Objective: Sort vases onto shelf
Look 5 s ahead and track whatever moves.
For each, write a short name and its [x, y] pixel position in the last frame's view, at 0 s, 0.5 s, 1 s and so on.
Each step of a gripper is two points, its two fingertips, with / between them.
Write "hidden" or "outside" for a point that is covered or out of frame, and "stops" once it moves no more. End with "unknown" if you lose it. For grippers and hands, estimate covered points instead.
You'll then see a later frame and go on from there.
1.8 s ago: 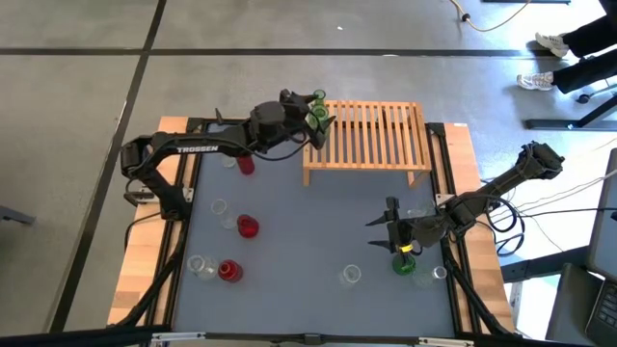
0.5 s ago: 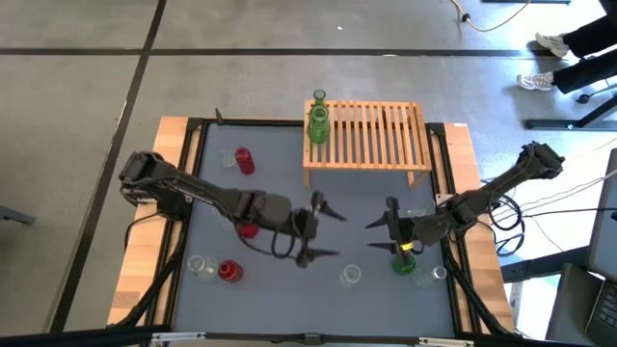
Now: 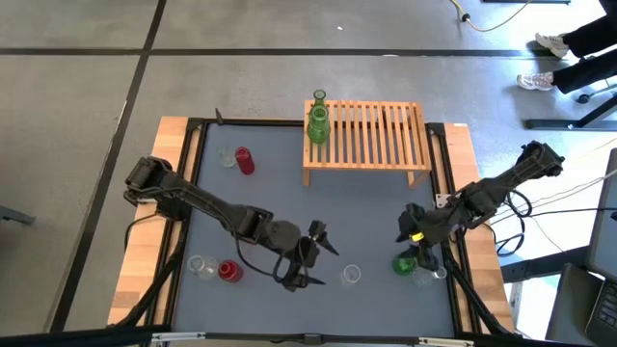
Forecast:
round green glass vase: [404, 263] [404, 263] [404, 263] [404, 263] hidden hidden [355, 219] [345, 220] stops
robot's left gripper: [337, 255]/[325, 282] [337, 251]/[326, 279] [337, 251]/[327, 279] [337, 251]/[327, 279] [338, 251]/[327, 279] [330, 241]/[322, 268] [316, 232]/[315, 258] [314, 241]/[312, 267] [314, 240]/[312, 266] [317, 236]/[316, 262] [325, 216]/[328, 241]
robot's right gripper: [400, 257]/[398, 244] [410, 269]/[411, 255] [408, 270]/[408, 256] [407, 268]/[408, 258] [406, 265]/[406, 259] [389, 237]/[388, 231] [357, 217]/[357, 212] [351, 223]/[351, 218] [349, 225]/[348, 217] [348, 226]/[347, 213] [379, 225]/[378, 211]

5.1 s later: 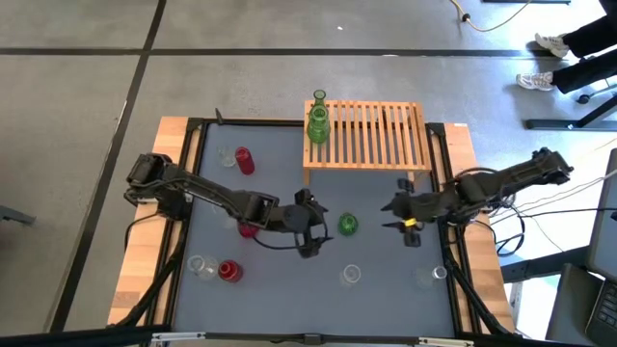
round green glass vase: [348, 225] [348, 225] [348, 225] [348, 225] [347, 224] [347, 224] [349, 224] [342, 217] [330, 185] [317, 153] [316, 154]
robot's left gripper: [329, 211]/[333, 237] [350, 198]/[356, 221] [351, 205]/[356, 224] [350, 211]/[354, 225] [351, 215]/[352, 222] [352, 215]/[353, 222] [353, 215]/[354, 223] [345, 207]/[346, 215] [325, 165]/[328, 173] [321, 143]/[325, 149] [319, 142]/[323, 148]

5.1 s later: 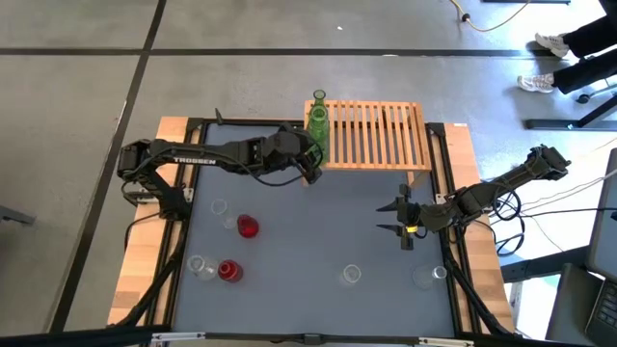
robot's left gripper: [318, 143]/[322, 149] [317, 141]/[323, 150] [314, 139]/[320, 149] [303, 212]/[303, 225] [298, 217]/[298, 230] [291, 203]/[296, 225] [259, 206]/[271, 224] [245, 208]/[260, 225] [239, 210]/[255, 227] stops

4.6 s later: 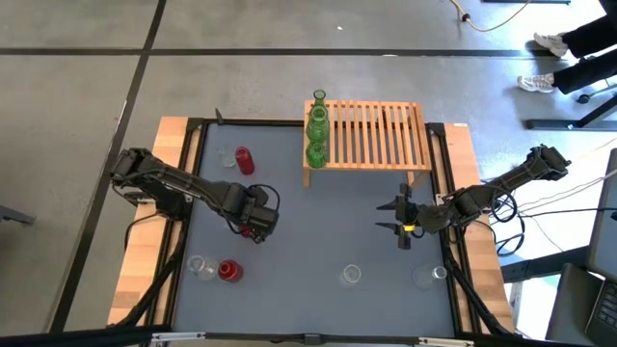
round red glass vase: [248, 227] [248, 227] [249, 227] [249, 227] hidden [306, 230] hidden hidden hidden [331, 241] [331, 241]
robot's left gripper: [240, 208]/[256, 225] [235, 212]/[250, 228] [239, 215]/[251, 229] [243, 216]/[251, 226] [273, 215]/[280, 225] [303, 218]/[307, 229] [320, 223]/[324, 235] [324, 222]/[328, 235] [326, 220]/[332, 235] [312, 221]/[316, 239] [294, 216]/[300, 232]

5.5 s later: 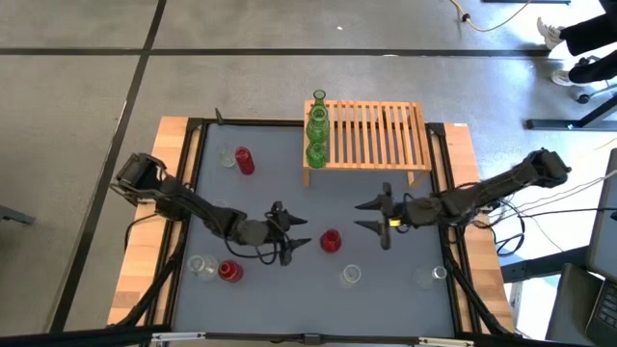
round red glass vase: [331, 241] [331, 241] [331, 241] [331, 241] [331, 240] [331, 237] [341, 217] [349, 178] [351, 132] [344, 115] [338, 109]
robot's right gripper: [354, 221]/[356, 208] [343, 233]/[344, 212] [337, 238]/[337, 217] [330, 243]/[329, 222] [329, 243]/[328, 226] [328, 237]/[327, 231] [341, 219]/[340, 212] [349, 172]/[350, 165] [353, 122]/[355, 116] [345, 107]/[348, 103] [337, 103]/[340, 99]

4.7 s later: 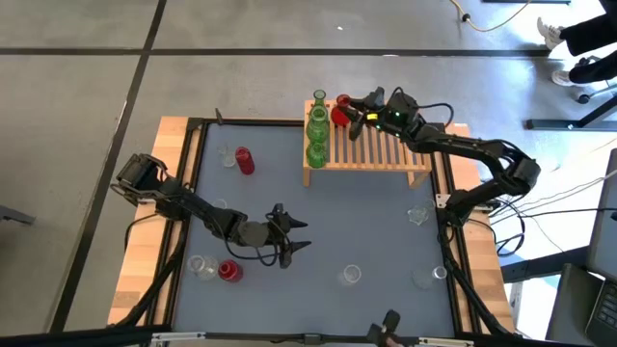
robot's left gripper: [308, 226]/[311, 242] [308, 226]/[311, 242] [308, 226]/[311, 242] [308, 226]/[311, 242] [308, 226]/[311, 242] [308, 226]/[311, 242] [318, 231]/[320, 250] [272, 258]/[281, 273] [233, 281]/[247, 291] [231, 273]/[245, 283] [227, 270]/[242, 279]
robot's right gripper: [340, 105]/[343, 101] [337, 102]/[340, 99] [339, 99]/[343, 96] [339, 99]/[345, 94] [344, 95]/[353, 87] [372, 114]/[379, 104] [369, 189]/[368, 174] [363, 219]/[359, 205] [359, 219]/[357, 204] stops

